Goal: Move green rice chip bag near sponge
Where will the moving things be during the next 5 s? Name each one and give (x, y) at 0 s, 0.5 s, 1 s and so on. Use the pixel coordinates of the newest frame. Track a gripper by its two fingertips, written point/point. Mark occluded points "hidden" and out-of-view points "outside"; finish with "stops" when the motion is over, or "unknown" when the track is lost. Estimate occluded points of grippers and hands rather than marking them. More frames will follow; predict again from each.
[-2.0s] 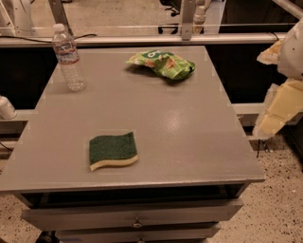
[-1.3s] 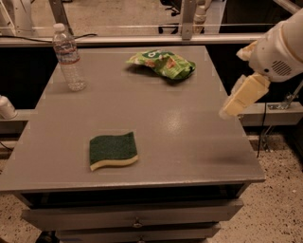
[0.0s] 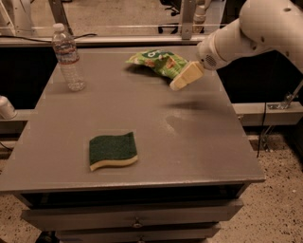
green rice chip bag: (164, 64) (164, 64) (164, 64) (165, 64) (167, 64) (170, 65) (171, 68) (161, 81) (146, 94) (128, 107) (116, 113)
robot gripper with yellow fingers: (173, 87)/(196, 49) (166, 82)/(190, 49) (161, 76)/(180, 51) (162, 70)/(175, 54) (169, 66)/(178, 54) (175, 64)/(182, 55) (177, 66)/(183, 56) (169, 79)/(175, 68) (154, 92)/(160, 80) (135, 104)/(142, 93) (125, 112)/(132, 100)

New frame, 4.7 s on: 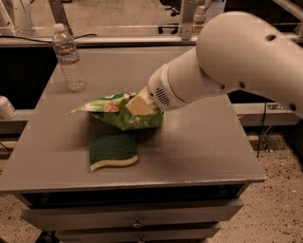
green rice chip bag: (122, 111) (112, 114) (108, 116) (107, 116) (107, 115) (116, 107) (119, 105) stops
robot gripper with yellow fingers: (129, 109)/(135, 97) (122, 114)/(130, 102) (119, 116)/(127, 103) (117, 119)/(127, 103) (113, 124)/(127, 101) (112, 129)/(138, 98) (119, 128)/(154, 92) (114, 130)/(150, 89) (108, 136)/(142, 91) (102, 146)/(132, 96) (98, 157)/(123, 105)

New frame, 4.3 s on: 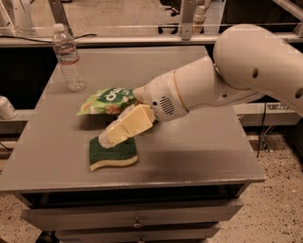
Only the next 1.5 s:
green rice chip bag: (118, 105) (118, 105) (122, 106) (127, 108)
robot gripper with yellow fingers: (103, 142)/(135, 93) (99, 153)/(126, 102) (117, 149)/(142, 100) (146, 136)/(170, 91)

